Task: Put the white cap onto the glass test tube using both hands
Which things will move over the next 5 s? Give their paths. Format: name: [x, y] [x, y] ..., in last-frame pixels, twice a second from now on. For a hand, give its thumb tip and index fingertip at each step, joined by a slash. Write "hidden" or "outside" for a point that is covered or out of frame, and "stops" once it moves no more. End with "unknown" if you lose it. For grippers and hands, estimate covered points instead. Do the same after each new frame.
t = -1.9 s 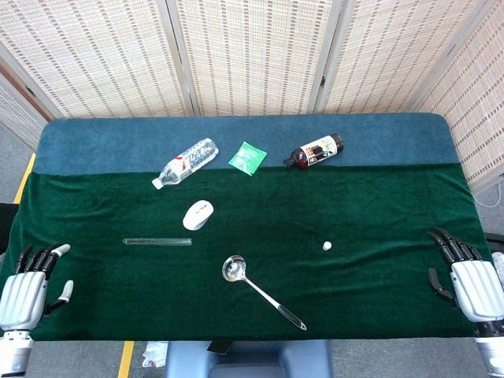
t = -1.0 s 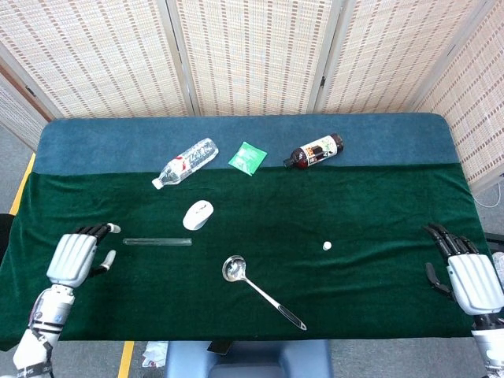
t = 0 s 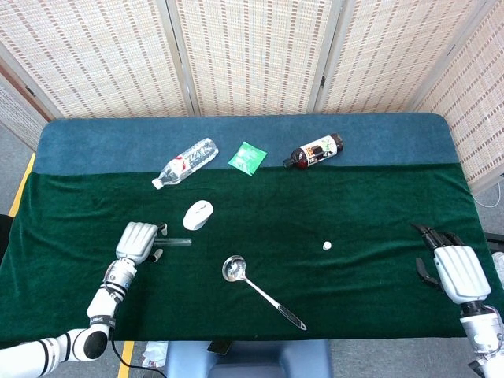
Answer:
glass test tube: [157, 242] [157, 242] [157, 241] [157, 240] [154, 239] [150, 244] [150, 251] [149, 255] [149, 256] [149, 255] [150, 252]
left robot hand: [161, 251]/[165, 233] [156, 247]/[157, 235] [157, 246]/[158, 236] [157, 246]/[158, 236] [155, 244]/[156, 235] [152, 250]/[153, 239] [151, 258]/[152, 246] [151, 260]/[153, 250] [150, 261]/[152, 251] [151, 261]/[152, 250] [151, 257]/[153, 246]
right robot hand: [418, 258]/[412, 224] [417, 258]/[411, 224] [420, 258]/[413, 224] [420, 259]/[414, 224] [409, 255]/[401, 223] [368, 247]/[357, 225] [338, 250]/[329, 230] [330, 250]/[323, 235] [329, 250]/[324, 238] [328, 250]/[323, 239] [322, 247]/[318, 236]

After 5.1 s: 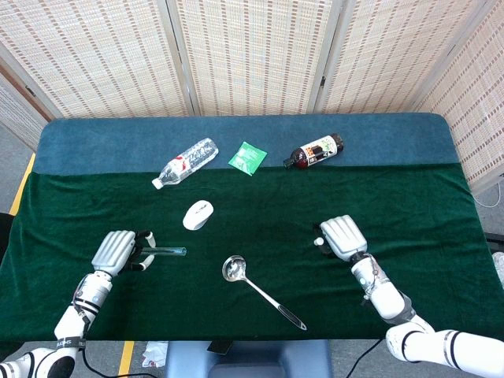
glass test tube: [150, 251] [173, 253] [190, 258] [196, 260] [197, 261] [197, 262] [197, 262] [196, 262] [193, 261] [190, 259] [181, 253]
white cap: [319, 242] [283, 237] [252, 246] [239, 254] [233, 254] [231, 256] [232, 256] [230, 257] [226, 258] [225, 257] [217, 252]
left robot hand: [151, 257]/[153, 246] [179, 258]/[180, 247] [198, 263]/[200, 252] [203, 265]/[206, 254] [205, 266]/[207, 255] [205, 267]/[206, 256] [205, 267]/[206, 256] [204, 267]/[206, 256] [203, 266]/[204, 255] [200, 264]/[201, 253] [189, 258]/[190, 248]
right robot hand: [321, 246]/[317, 235] [286, 243]/[281, 230] [256, 251]/[251, 239] [243, 260]/[238, 247] [237, 260]/[230, 247] [235, 261]/[228, 248] [235, 262]/[228, 249] [234, 263]/[226, 250] [230, 264]/[223, 251] [230, 264]/[221, 250] [244, 256]/[233, 235]

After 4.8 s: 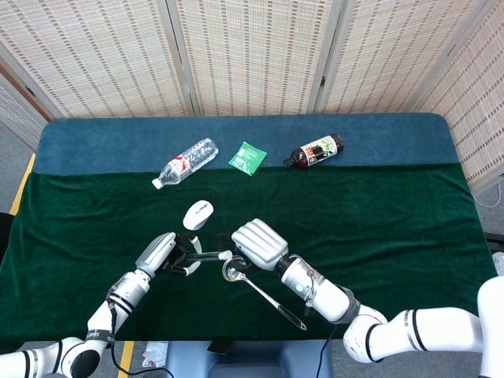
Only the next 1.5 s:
glass test tube: [189, 257] [169, 248] [159, 245] [157, 245]
white cap: [225, 255] [204, 246] [192, 245] [188, 251]
left robot hand: [198, 262]/[199, 252] [175, 253]/[175, 242] [162, 250]/[162, 240] [155, 249]/[159, 237]
right robot hand: [231, 263]/[221, 248] [264, 246]/[249, 216] [305, 238]/[292, 202] [333, 237]/[323, 199]

